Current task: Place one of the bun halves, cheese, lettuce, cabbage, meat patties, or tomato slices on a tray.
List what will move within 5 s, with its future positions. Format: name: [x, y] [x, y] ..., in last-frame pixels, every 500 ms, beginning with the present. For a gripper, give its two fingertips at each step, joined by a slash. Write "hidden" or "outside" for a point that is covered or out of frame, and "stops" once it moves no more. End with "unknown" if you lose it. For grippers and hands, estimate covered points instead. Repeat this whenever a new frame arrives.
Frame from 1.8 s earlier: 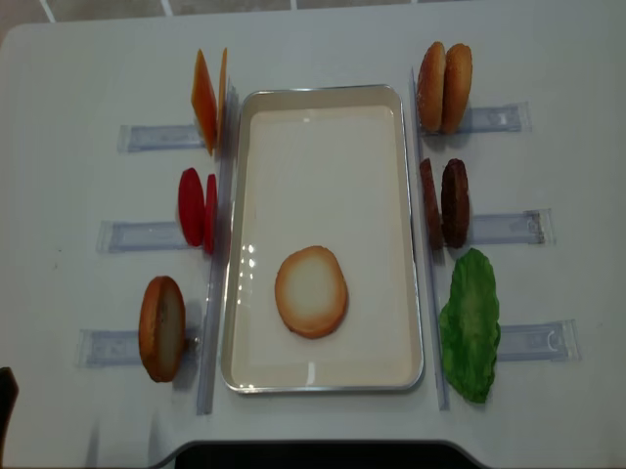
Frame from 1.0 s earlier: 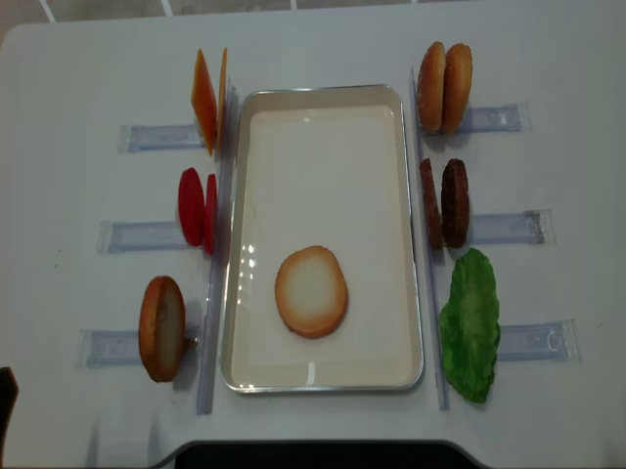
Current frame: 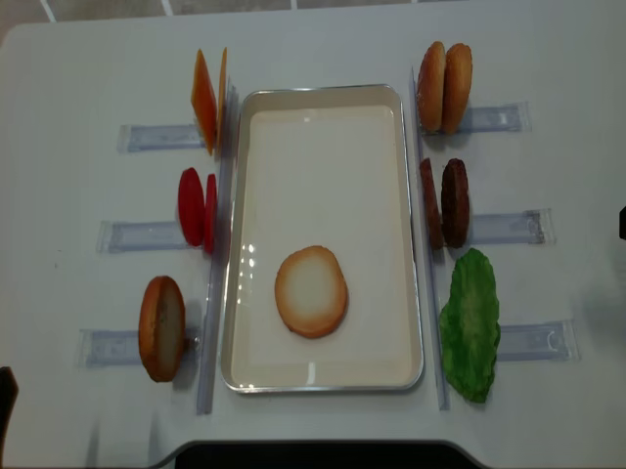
green lettuce leaf: [473, 319] [473, 319] [473, 319] [473, 319] [473, 319] [466, 317] [458, 287] [417, 260] [325, 276] [280, 295] [274, 296]
right black gripper: outside [546, 265]/[607, 282] [493, 268]/[536, 291] [443, 271]/[467, 300] [435, 284]/[463, 312] [454, 302]/[469, 308] [453, 274]/[465, 284] [426, 252]/[434, 265] [341, 268]/[346, 280] [291, 284]/[295, 296] [285, 284]/[288, 296]

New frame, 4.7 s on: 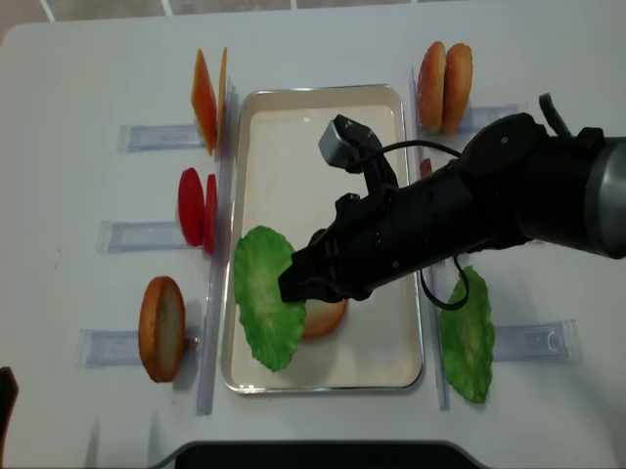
green lettuce leaf: [270, 298] [277, 295] [283, 291] [290, 288] [299, 286] [308, 285] [313, 287] stops
right black gripper: [281, 286]/[285, 298] [287, 283]/[291, 295] [293, 279]/[297, 291] [299, 277]/[304, 288] [308, 278]/[315, 286] [317, 279]/[326, 285] [316, 279]/[354, 286] [347, 262]/[390, 273] [467, 241]/[505, 253] [583, 256]/[624, 269] outside

